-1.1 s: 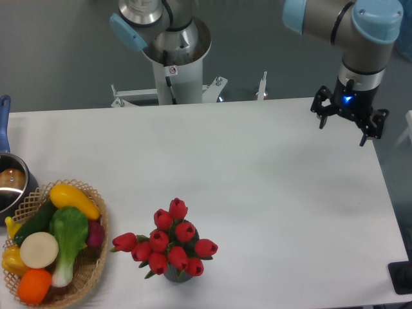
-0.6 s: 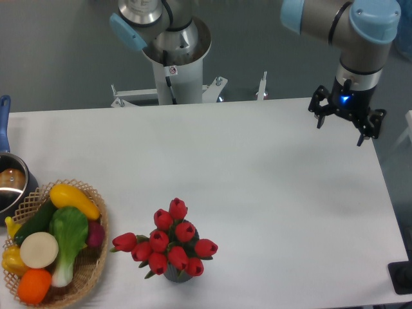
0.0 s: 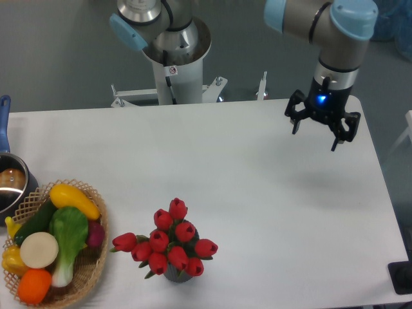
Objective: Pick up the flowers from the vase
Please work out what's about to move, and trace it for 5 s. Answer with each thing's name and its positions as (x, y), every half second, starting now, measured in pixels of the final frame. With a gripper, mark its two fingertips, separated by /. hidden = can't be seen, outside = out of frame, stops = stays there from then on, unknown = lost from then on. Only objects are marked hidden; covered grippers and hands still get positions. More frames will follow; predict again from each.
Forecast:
red tulip bouquet: (169, 243) (169, 243) (169, 243) (169, 243) (169, 243) (169, 243) (169, 243) (169, 243) (167, 245) (163, 248) (159, 251)
gripper: (331, 148)/(296, 132) (311, 162)/(274, 146) (275, 181)/(240, 162) (250, 199)/(215, 178) (230, 204)/(196, 180) (209, 220)/(176, 192) (198, 235)/(167, 204) (193, 241)/(163, 209) (192, 247)/(162, 214) (180, 249)/(160, 227) (170, 239)/(170, 239)

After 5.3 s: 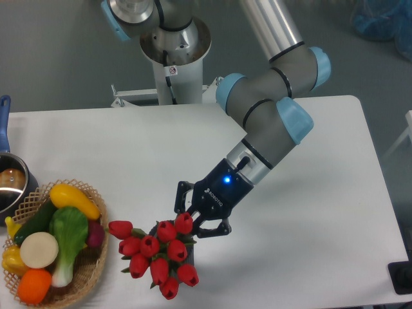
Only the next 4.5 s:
red tulip bouquet: (156, 253) (159, 239) (162, 227) (172, 218) (183, 210) (195, 203) (224, 199) (258, 196) (301, 196) (346, 198)
gripper: (173, 240)/(173, 240) (172, 232)/(172, 232) (173, 216)/(172, 215) (178, 212)/(177, 212) (183, 208)/(183, 207) (200, 200)/(200, 200) (215, 191)/(215, 190) (252, 185)/(252, 185) (306, 193)/(306, 193) (346, 186)/(346, 186)

